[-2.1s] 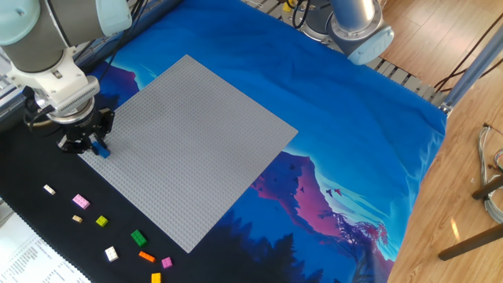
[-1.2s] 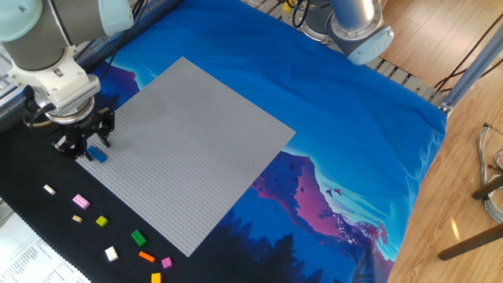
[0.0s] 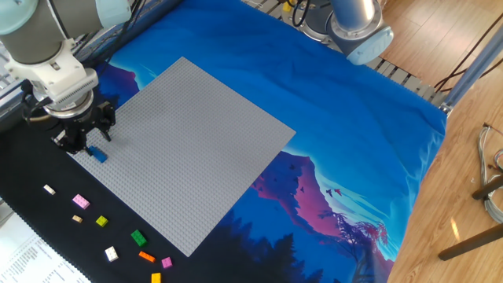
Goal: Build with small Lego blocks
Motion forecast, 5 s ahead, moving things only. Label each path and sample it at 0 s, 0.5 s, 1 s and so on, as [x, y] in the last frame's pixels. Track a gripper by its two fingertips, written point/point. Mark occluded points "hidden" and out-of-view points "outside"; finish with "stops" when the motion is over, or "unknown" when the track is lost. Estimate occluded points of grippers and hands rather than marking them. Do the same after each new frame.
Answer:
gripper: [106, 143]/[93, 152] [91, 145]/[90, 146] [91, 147]/[90, 147] [93, 150]/[92, 150] [95, 150]/[94, 151] [96, 150]/[95, 151] [95, 151]/[94, 152] [95, 151]/[94, 152] [95, 151]/[94, 151] [95, 151]/[93, 151] [100, 135]/[78, 149]

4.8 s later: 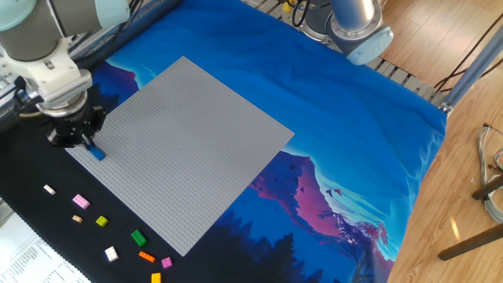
gripper: [98, 142]/[83, 152] [101, 132]/[76, 149] [99, 142]/[77, 157] [94, 156]/[78, 168] [89, 165]/[70, 178] [88, 173]/[67, 187] [88, 175]/[67, 189] [87, 178]/[66, 191] [89, 183]/[66, 197] [88, 192]/[69, 205] [88, 191]/[69, 206]

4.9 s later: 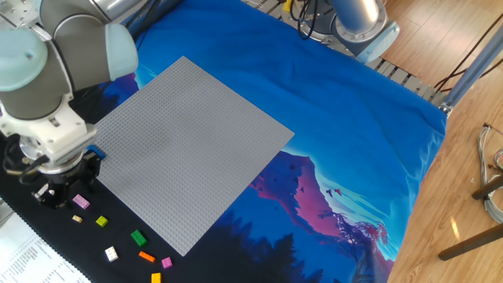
gripper: [88, 191]/[69, 205] [91, 193]/[76, 205] [90, 191]/[84, 196] [88, 190]/[81, 195] [90, 186]/[72, 200] [88, 189]/[78, 197] [89, 190]/[78, 199] [89, 191]/[78, 200] [90, 192]/[78, 201] [88, 194]/[83, 198] [87, 190]/[82, 194]

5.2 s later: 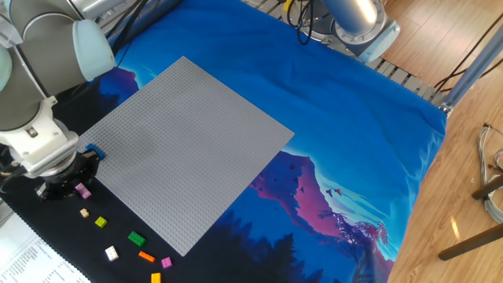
light pink Lego brick: [83, 191] [86, 188] [89, 185] [91, 180] [93, 174] [91, 177] [92, 178] [94, 178] [99, 173] [104, 170] [106, 167]
gripper: [87, 190]/[82, 194] [90, 188]/[85, 191] [94, 184]/[88, 187] [94, 181]/[89, 183] [96, 175]/[91, 177] [96, 174]/[93, 175] [91, 181]/[90, 182] [93, 179]/[92, 180] [101, 172]/[96, 176] [107, 170]/[102, 174] [110, 167]/[106, 171]

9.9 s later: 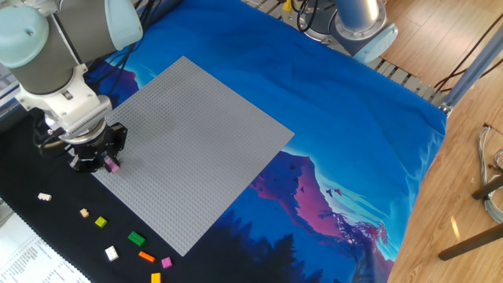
gripper: [116, 164]/[109, 170] [115, 164]/[108, 170] [116, 164]/[109, 170] [117, 164]/[110, 170] [115, 164]/[108, 170] [114, 163]/[108, 169] [113, 162]/[107, 168] [115, 161]/[108, 168] [111, 161]/[105, 167] [111, 161]/[105, 167] [107, 158]/[101, 164]

